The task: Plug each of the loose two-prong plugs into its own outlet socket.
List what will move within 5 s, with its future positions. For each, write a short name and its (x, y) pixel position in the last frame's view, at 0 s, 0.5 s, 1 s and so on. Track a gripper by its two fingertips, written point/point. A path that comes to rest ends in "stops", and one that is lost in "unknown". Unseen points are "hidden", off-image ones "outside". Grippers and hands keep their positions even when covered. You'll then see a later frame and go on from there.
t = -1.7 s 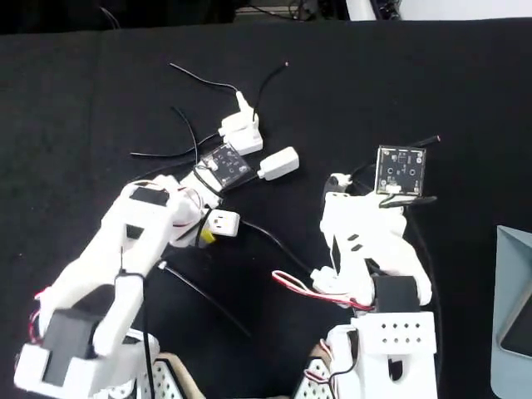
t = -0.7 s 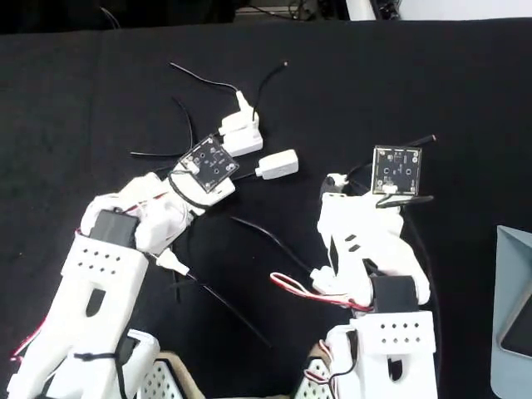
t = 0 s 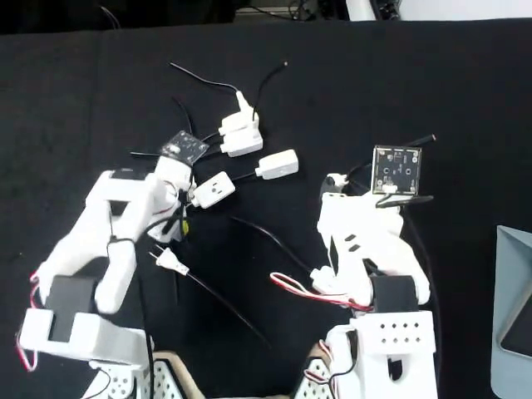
white outlet socket with black cord: (212, 190) (208, 202) (204, 214) (200, 226) (193, 215) (190, 211) (190, 211) (201, 208) hidden hidden (199, 214)
white two-prong plug with black cord: (170, 261) hidden hidden hidden hidden hidden hidden hidden (104, 296) (103, 301) (103, 303)
left gripper: (172, 214)/(186, 232) (165, 221)/(180, 237) (159, 227)/(173, 243) (152, 233)/(166, 249) (137, 221)/(169, 254) (144, 215)/(182, 248) (176, 206)/(205, 233) (191, 202)/(211, 222) (185, 207)/(201, 221) (177, 212)/(194, 229) (180, 212)/(198, 230)

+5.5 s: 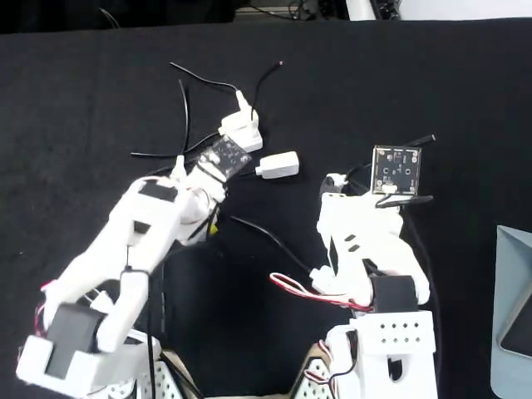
white outlet socket with black cord: (199, 221) hidden hidden hidden hidden hidden (187, 244) stops
white two-prong plug with black cord: (336, 181) (336, 181) (336, 181) (328, 183) (287, 195) (247, 206) (212, 215) (196, 221) (195, 227) hidden hidden
left gripper: (191, 212)/(216, 232) (189, 224)/(213, 244) (187, 235)/(211, 256) (181, 242)/(204, 262) (157, 232)/(183, 243) (133, 222)/(162, 223) (115, 215)/(146, 211) (110, 215)/(141, 211) stops
right gripper: (327, 178)/(345, 183) (327, 178)/(345, 183) (327, 178)/(345, 183) (319, 181)/(337, 185) (279, 195)/(296, 194) (239, 209)/(255, 202) (205, 220)/(220, 210) (189, 226)/(203, 216) (188, 231)/(202, 222) (187, 234)/(201, 224) (185, 235)/(199, 225)

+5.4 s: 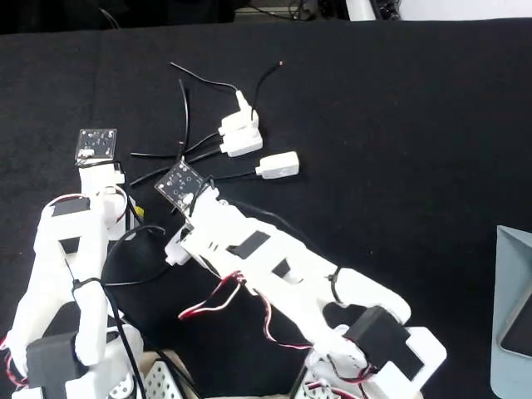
white outlet socket with black cord: (183, 245) (204, 200) (234, 135) (276, 133) (284, 137) (284, 138) (284, 139) (285, 154) stops
white outlet socket with black cord: (278, 165) (278, 165) (278, 165) (278, 165) (278, 165) (278, 166) (278, 168) (283, 185) stops
left gripper: (110, 216)/(142, 212) (110, 216)/(142, 212) (110, 216)/(142, 212) (110, 216)/(142, 212) (110, 216)/(142, 212) (110, 219)/(143, 215) (110, 219)/(143, 215) (110, 219)/(143, 215) (110, 219)/(143, 215) (89, 216)/(124, 211) (73, 222)/(112, 212)
right gripper: (183, 235)/(197, 225) (207, 194)/(222, 184) (249, 126)/(266, 120) (288, 129)/(304, 125) (296, 143)/(312, 140) (293, 146)/(310, 142) (291, 148)/(308, 144) (293, 165)/(310, 160) (293, 166)/(310, 161) (287, 169)/(312, 163) (283, 170)/(314, 164)

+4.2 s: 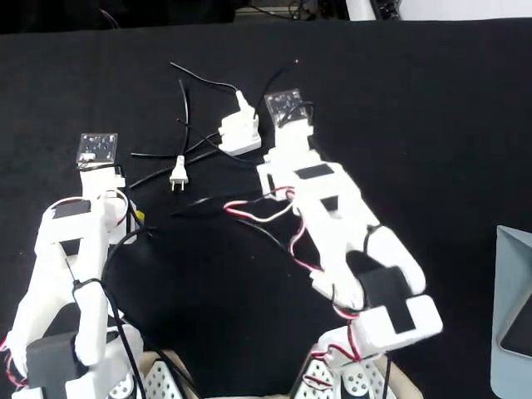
white outlet socket with black cord: (283, 185) (283, 185) (283, 185) (285, 185) (286, 185) (270, 204) (250, 228) (238, 243) stops
left gripper: (110, 219)/(143, 215) (79, 216)/(115, 209) (69, 225)/(111, 214) (69, 226)/(111, 216) (69, 228)/(111, 217) (70, 228)/(111, 218) (70, 228)/(111, 218) (76, 229)/(117, 223) (76, 233)/(117, 227) (67, 235)/(107, 226) (68, 236)/(108, 228)
right gripper: (293, 167)/(310, 162) (283, 170)/(313, 164) (283, 170)/(314, 165) (285, 170)/(316, 165) (286, 171)/(318, 166) (272, 184)/(303, 177) (254, 201)/(284, 191) (237, 204)/(266, 193) (208, 188)/(237, 178) (178, 179)/(203, 171) (169, 181)/(187, 175)

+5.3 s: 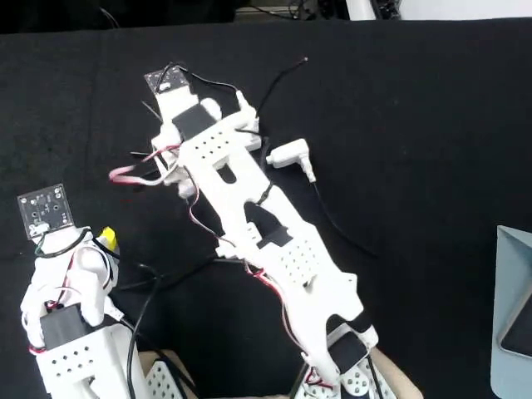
white outlet socket with black cord: (238, 243) (238, 243) (238, 243) (238, 243) (238, 244) (242, 246) (248, 247) stops
white two-prong plug with black cord: (184, 187) (204, 198) (222, 215) (223, 219) hidden hidden hidden hidden hidden hidden (229, 204)
left gripper: (68, 236)/(108, 228) (68, 236)/(108, 228) (68, 236)/(108, 228) (68, 236)/(108, 228) (68, 236)/(108, 228) (68, 236)/(108, 228) (68, 236)/(108, 228) (68, 236)/(108, 228) (68, 236)/(108, 228) (73, 229)/(113, 221) (78, 221)/(119, 213)
right gripper: (175, 188)/(192, 182) (195, 200)/(212, 194) (214, 217)/(230, 210) (216, 220)/(232, 214) (216, 229)/(232, 222) (218, 239)/(233, 231) (220, 247)/(236, 237) (218, 246)/(234, 236) (216, 245)/(232, 235) (220, 231)/(236, 222) (224, 214)/(241, 206)

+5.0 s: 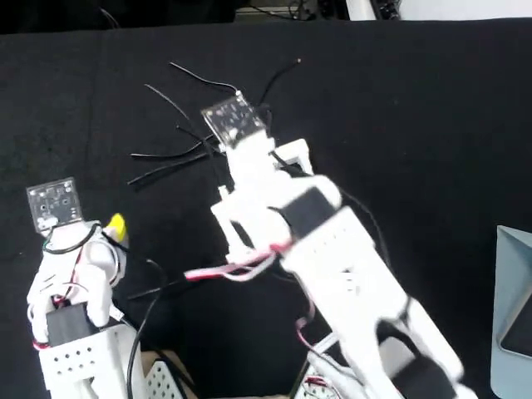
white outlet socket with black cord: (248, 247) hidden hidden (248, 249) (248, 249) (248, 249) (248, 249) (248, 249) (248, 249) (247, 248) (252, 199)
white two-prong plug with black cord: (229, 204) (218, 216) (231, 221) (250, 225) (260, 228) (263, 230) (265, 232) (262, 233) (261, 236) (258, 233) (262, 185)
left gripper: (78, 221)/(119, 213) (140, 193)/(179, 192) (139, 192)/(178, 190) (122, 198)/(161, 193) (116, 201)/(154, 194) stops
right gripper: (224, 214)/(241, 206) (213, 228)/(231, 217) (225, 230)/(243, 221) (242, 230)/(260, 222) (251, 231)/(269, 224) (255, 233)/(273, 227) (257, 235)/(276, 229) (255, 236)/(273, 230) (253, 239)/(271, 232) (251, 239)/(268, 231) (256, 191)/(273, 185)

